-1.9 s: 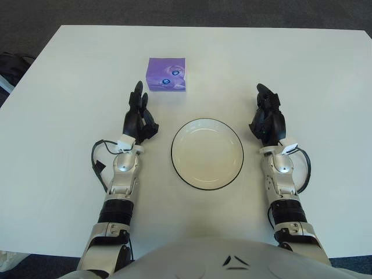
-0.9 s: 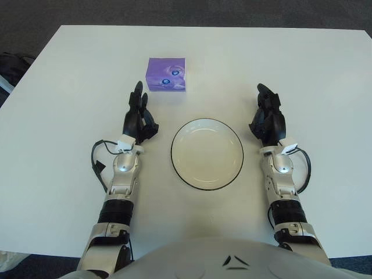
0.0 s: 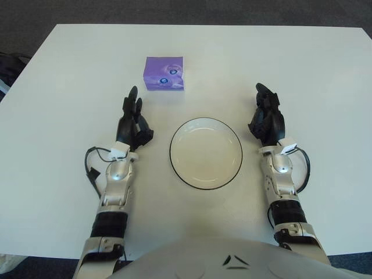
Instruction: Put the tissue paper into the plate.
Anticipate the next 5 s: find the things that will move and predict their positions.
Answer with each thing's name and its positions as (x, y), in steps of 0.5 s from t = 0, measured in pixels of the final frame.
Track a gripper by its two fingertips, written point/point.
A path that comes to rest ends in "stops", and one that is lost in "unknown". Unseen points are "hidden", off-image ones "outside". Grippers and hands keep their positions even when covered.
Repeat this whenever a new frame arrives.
left gripper: (139, 99)/(135, 87) (122, 104)/(101, 68) (109, 73)/(71, 19) (116, 55)/(78, 0) (131, 50)/(106, 0) (145, 46)/(134, 0) (154, 51)/(152, 7) (159, 58)/(158, 18) (162, 66)/(162, 29) (165, 71)/(166, 36) (169, 75)/(167, 45)
right gripper: (259, 108)/(257, 84) (260, 109)/(258, 85) (260, 108)/(258, 84) (259, 106)/(257, 83) (258, 104)/(256, 80) (257, 101)/(255, 78) (256, 99)/(255, 76) stops

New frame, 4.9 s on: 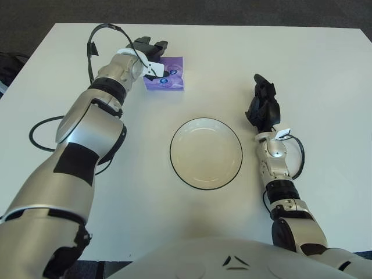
purple tissue pack: (164, 74) (164, 74) (164, 74) (164, 74) (164, 74) (165, 75) (166, 75) (167, 76) (168, 77) (169, 78) (170, 79)
left gripper: (169, 74)/(167, 44) (171, 78)/(170, 51) (170, 75)/(167, 47) (169, 79)/(169, 50) (169, 82)/(171, 53) (170, 86)/(173, 57) (171, 88)/(174, 58) (172, 89)/(176, 60) (173, 90)/(177, 60) (173, 91)/(177, 63) (174, 93)/(178, 65)

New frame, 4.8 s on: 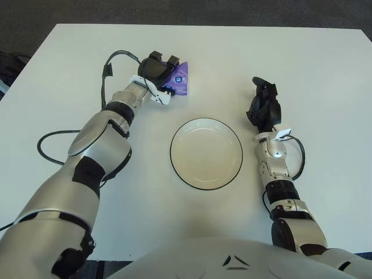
purple tissue pack: (170, 78) (171, 81) (171, 81) (169, 74) (172, 64) (191, 60) (205, 86) (209, 107) (210, 123) (209, 129) (211, 129)
left gripper: (174, 92)/(177, 64) (175, 94)/(178, 66) (174, 94)/(178, 66) (173, 89)/(177, 59) (173, 81)/(179, 49) (185, 79)/(203, 43) (193, 103)/(221, 73) (194, 123)/(226, 98) (192, 138)/(228, 117) (191, 143)/(228, 123) (193, 144)/(229, 123)
right gripper: (256, 97)/(253, 78) (256, 98)/(251, 81) (255, 98)/(248, 82) stops

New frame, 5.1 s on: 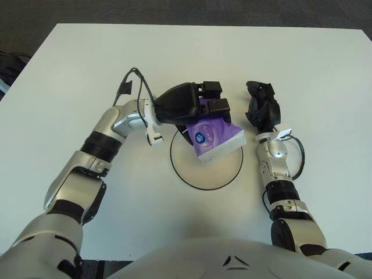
purple tissue pack: (211, 129) (202, 139) (202, 144) stops
left gripper: (193, 145)/(230, 123) (183, 148)/(227, 121) (180, 151)/(234, 120) (174, 147)/(229, 116) (173, 129)/(213, 90) (169, 95)/(196, 53) (159, 76)/(177, 36) (152, 85)/(165, 52) (151, 93)/(159, 63) (149, 90)/(155, 59) (148, 90)/(150, 56)

